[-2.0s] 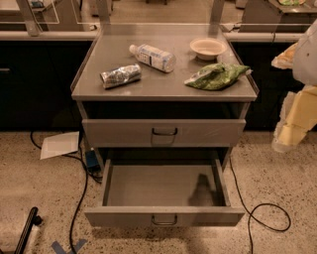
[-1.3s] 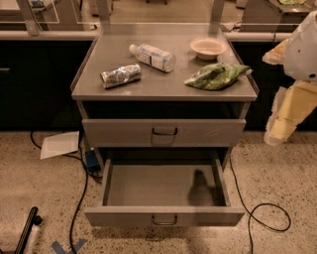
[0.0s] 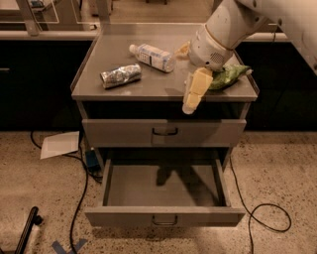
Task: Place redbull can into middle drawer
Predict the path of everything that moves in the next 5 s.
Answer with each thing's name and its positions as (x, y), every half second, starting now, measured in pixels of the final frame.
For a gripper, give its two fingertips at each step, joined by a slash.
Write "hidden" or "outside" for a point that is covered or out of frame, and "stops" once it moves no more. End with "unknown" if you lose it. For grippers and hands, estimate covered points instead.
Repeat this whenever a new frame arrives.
robot gripper with yellow fingers: (187, 111)/(175, 55) (174, 109)/(164, 54) (168, 111)/(161, 57) (164, 109)/(159, 57) (158, 97)/(150, 48) (148, 92)/(137, 46) (139, 92)/(127, 50) (132, 97)/(122, 60) (126, 98)/(118, 65) (124, 97)/(119, 68) (124, 96)/(120, 69)

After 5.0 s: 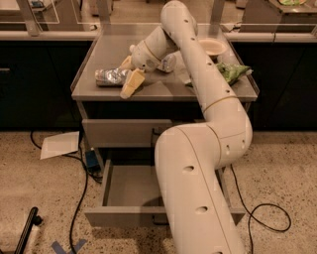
silver foil-wrapped can: (116, 77) (116, 78) (109, 70) (108, 57) (121, 45) (140, 34) (151, 16) (151, 24) (151, 31) (156, 43) (174, 76)
robot gripper with yellow fingers: (124, 96)/(120, 69) (124, 96)/(120, 69) (116, 85)/(113, 61) (116, 71)/(113, 48) (128, 59)/(127, 38) (145, 49)/(149, 29) (155, 34)/(163, 13) (155, 43)/(164, 19) (154, 51)/(166, 26) (157, 65)/(174, 39) (171, 95)/(189, 74)

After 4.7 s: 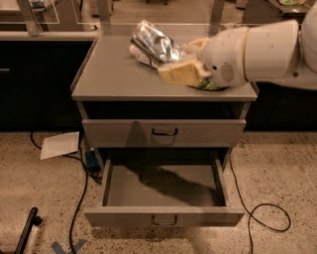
silver foil-wrapped can: (162, 51) (180, 88) (193, 109) (201, 117) (200, 117) (198, 123) (200, 132) (206, 145) (214, 157) (217, 164) (214, 165)
robot gripper with yellow fingers: (161, 73)/(181, 48) (175, 106)/(193, 87) (187, 124)/(203, 110) (193, 132)/(209, 120) (191, 131)/(208, 120) (189, 137)/(206, 127) (190, 144)/(207, 137) (196, 155)/(212, 149) (204, 165)/(219, 159) (208, 171)/(222, 165) (206, 171)/(219, 165)

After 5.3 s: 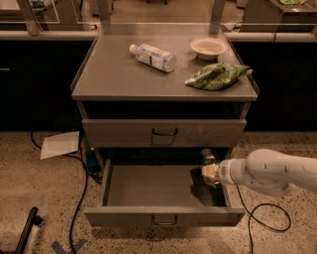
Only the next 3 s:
silver foil-wrapped can: (211, 167) (207, 171) (206, 173) (206, 175) (206, 175) (207, 189) (208, 193)
robot gripper with yellow fingers: (203, 171)/(216, 164) (199, 174)/(212, 167) (198, 176)/(212, 169) (199, 177)/(212, 170) (198, 177)/(212, 170) (190, 175)/(216, 165) (187, 175)/(218, 164)

